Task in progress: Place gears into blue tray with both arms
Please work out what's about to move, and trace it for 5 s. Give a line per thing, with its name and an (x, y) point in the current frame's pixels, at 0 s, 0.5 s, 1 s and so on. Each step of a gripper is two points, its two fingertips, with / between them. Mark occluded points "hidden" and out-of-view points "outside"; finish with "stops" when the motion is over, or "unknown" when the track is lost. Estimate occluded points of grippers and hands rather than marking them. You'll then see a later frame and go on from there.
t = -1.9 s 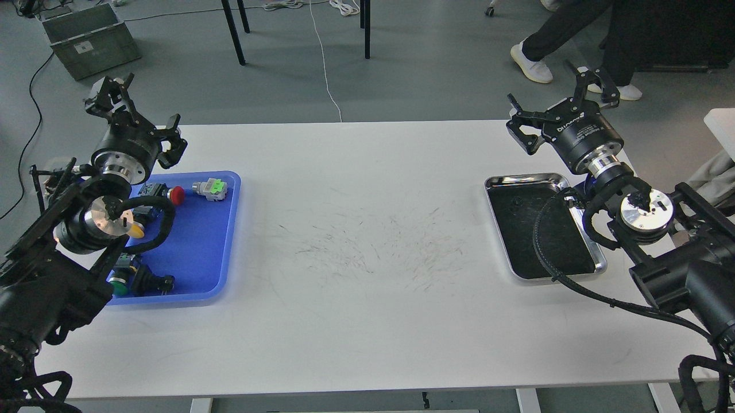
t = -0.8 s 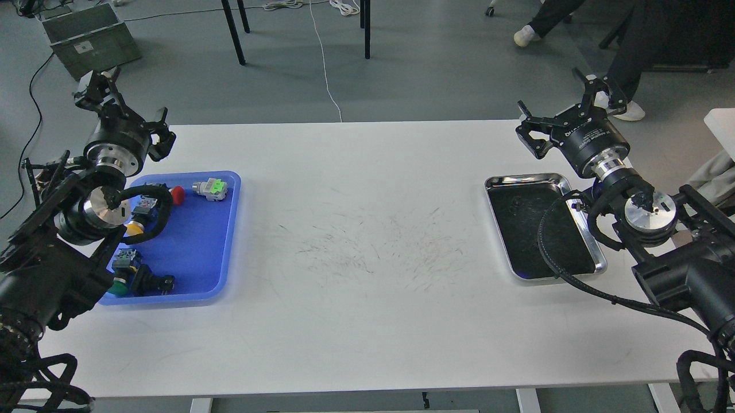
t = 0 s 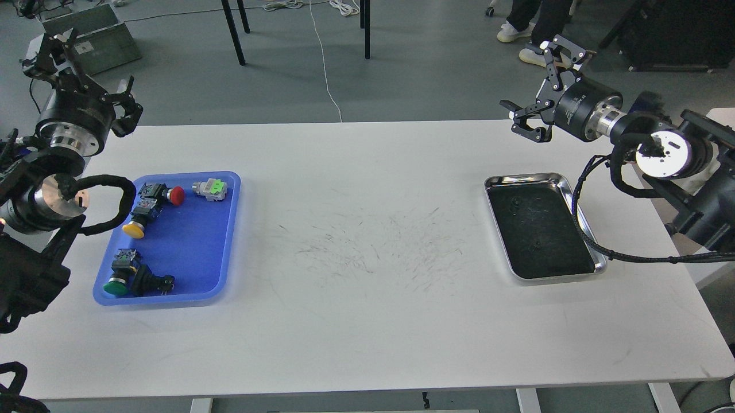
small black gear: (508, 210) (508, 210) (508, 210) (508, 210) (508, 210) (508, 210) (508, 210) (507, 207) (495, 171) (526, 106) (483, 90)
robot's left gripper: (77, 34)/(129, 75) (80, 43)/(132, 83) (80, 48)/(130, 89) (77, 48)/(127, 88) (78, 48)/(128, 88) (76, 46)/(127, 86) (74, 43)/(126, 83) (75, 42)/(127, 83) (74, 43)/(125, 84) (78, 46)/(128, 86) (75, 53)/(124, 93)
robot's right gripper: (532, 51)/(507, 102) (501, 122)/(531, 151) (510, 183)/(551, 189) (504, 207)/(544, 209) (507, 203)/(538, 205) (509, 203)/(532, 202) (518, 203)/(529, 202) (521, 199)/(522, 199) (508, 167)/(509, 167) (531, 103)/(532, 103) (495, 90)/(496, 90)

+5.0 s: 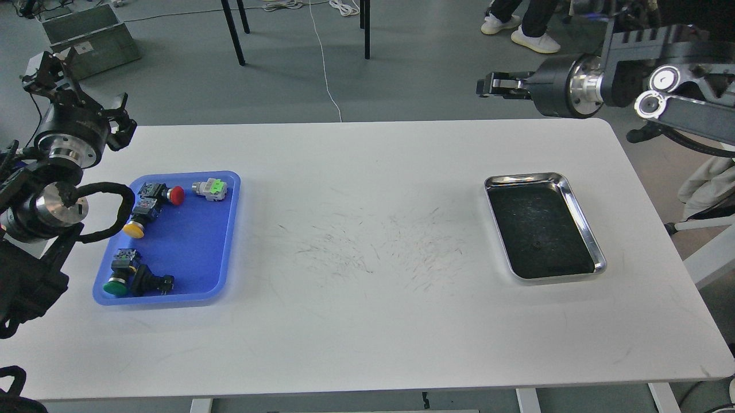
small black gear: (481, 89) (399, 137) (337, 191) (333, 255) (326, 254) (330, 249) (331, 248) (331, 248) (331, 248) hidden (331, 248)
robot's left gripper: (74, 53)/(124, 93) (54, 63)/(104, 102) (52, 62)/(103, 101) (52, 61)/(103, 99) (52, 60)/(103, 99) (55, 64)/(104, 103) (54, 55)/(103, 95) (137, 27)/(166, 76) (334, 127)/(301, 132) (369, 238)/(340, 211) (353, 252)/(333, 233)
robot's right gripper: (490, 89)/(491, 89) (345, 120)/(345, 120) (339, 191)/(339, 191) (334, 253)/(336, 254) (332, 245)/(348, 253) (323, 216)/(347, 234) (373, 89)/(378, 133) (518, 63)/(475, 99) (587, 101)/(538, 126) (592, 112)/(544, 136) (593, 113)/(544, 137)

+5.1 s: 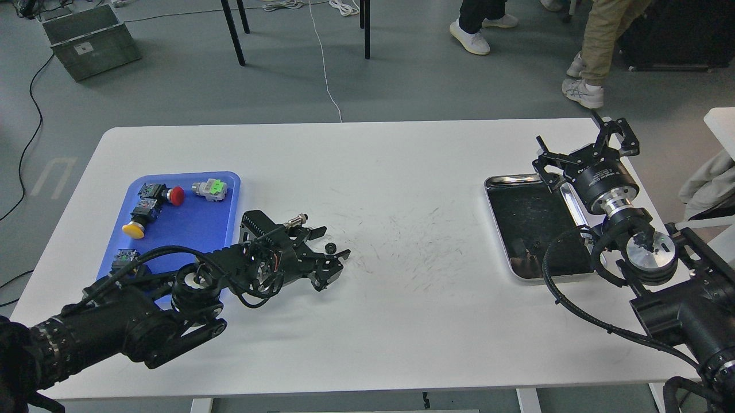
small black gear: (331, 248) (330, 228) (323, 198) (230, 133) (184, 185) (187, 215) (188, 222) (189, 228) stops
robot's left gripper: (349, 252)/(330, 234) (342, 250)/(339, 248) (335, 188)/(332, 186) (231, 125)/(228, 123) (187, 184)/(184, 184) (191, 210)/(187, 210) (199, 217)/(182, 216) (208, 197)/(168, 195) (146, 21)/(133, 60) (165, 41)/(199, 84) (166, 59)/(205, 97)
robot's right gripper: (593, 113)/(544, 137) (595, 113)/(546, 137) (595, 111)/(546, 136) (606, 108)/(556, 133) (606, 108)/(556, 133) (607, 107)/(557, 132) (608, 106)/(558, 131) (607, 106)/(557, 131) (604, 94)/(553, 121) (607, 73)/(557, 109) (577, 44)/(554, 101)

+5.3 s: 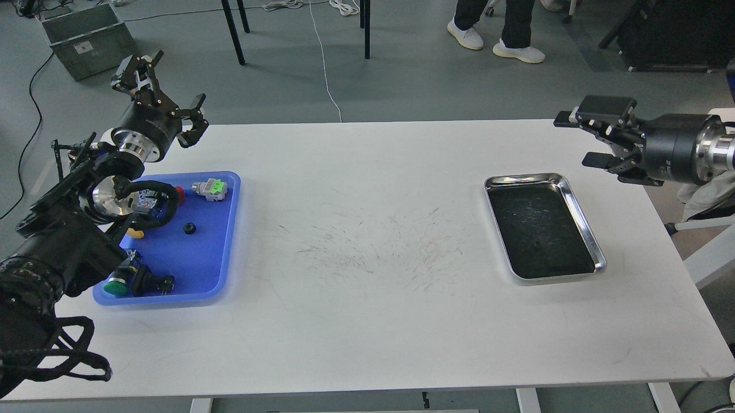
small black gear: (533, 249) (533, 249) (533, 249) (533, 249) (533, 249) (533, 249) (533, 249) (477, 155) (370, 161) (332, 212) (328, 246)
robot's left gripper: (163, 57)/(202, 95) (162, 55)/(201, 93) (149, 55)/(189, 94) (145, 53)/(186, 92) (142, 51)/(183, 90) (142, 51)/(183, 90) (139, 50)/(180, 90) (133, 45)/(175, 85) (128, 38)/(170, 79) (125, 37)/(168, 78) (120, 36)/(164, 77)
robot's right gripper: (558, 105)/(576, 148) (558, 183)/(599, 199) (534, 229)/(578, 230) (531, 237)/(573, 234) (524, 239)/(554, 236) (535, 246)/(556, 244) (547, 245)/(548, 245) (510, 155)/(511, 154) (359, 155)/(360, 156) (344, 202)/(345, 203) (329, 251)/(333, 252)

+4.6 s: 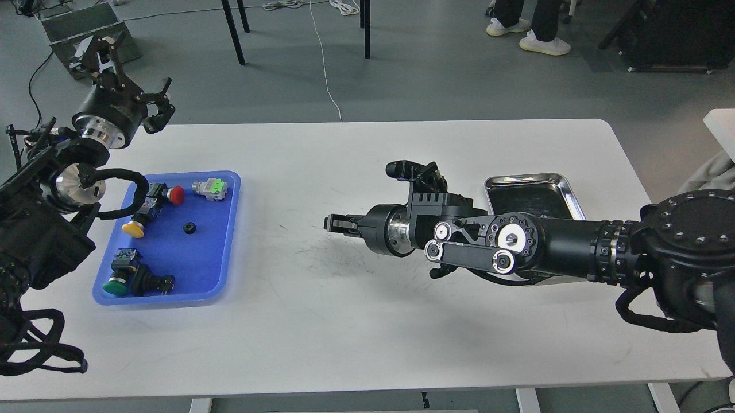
small black gear: (328, 225) (327, 252) (337, 257) (339, 258) (341, 258) (339, 258) (339, 258) (339, 258) (339, 258) (338, 260) (265, 209)
robot's left gripper: (125, 38)/(168, 78) (121, 37)/(164, 78) (120, 40)/(163, 80) (120, 40)/(159, 83) (111, 20)/(125, 72) (233, 143)/(200, 143) (349, 238)/(317, 208) (346, 267)/(316, 239) (355, 269)/(337, 253) (345, 267)/(343, 266) (318, 200)/(317, 198)
robot's right gripper: (334, 221)/(336, 221) (327, 252)/(336, 253) (331, 241)/(360, 245) (343, 114)/(370, 143) (415, 37)/(395, 89) (589, 84)/(535, 116) (634, 103)/(574, 130) (672, 130)/(610, 149) (671, 136)/(609, 155) (666, 136)/(605, 155) (661, 137)/(601, 157)

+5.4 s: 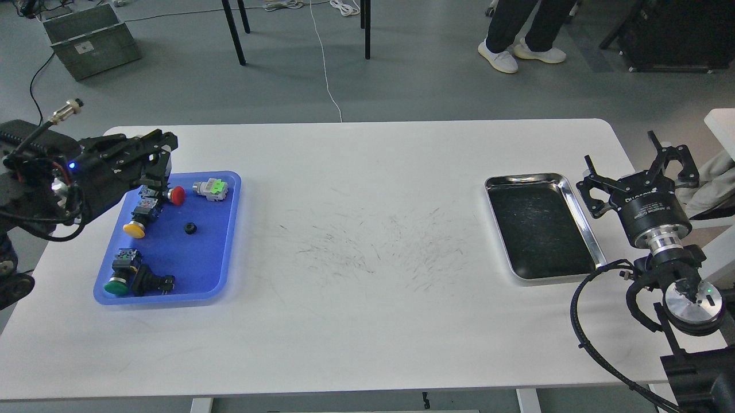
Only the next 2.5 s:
small black gear: (169, 141) (170, 216) (176, 245) (181, 248) stops
robot's left gripper: (176, 137)/(174, 137) (177, 223)/(175, 223) (176, 247)/(174, 246) (193, 250)/(165, 247) (181, 173)/(137, 172) (149, 11)/(150, 59)
robot's right gripper: (654, 135)/(595, 156) (658, 134)/(600, 156) (660, 137)/(602, 159) (657, 138)/(600, 161) (649, 135)/(592, 159) (611, 93)/(556, 124)

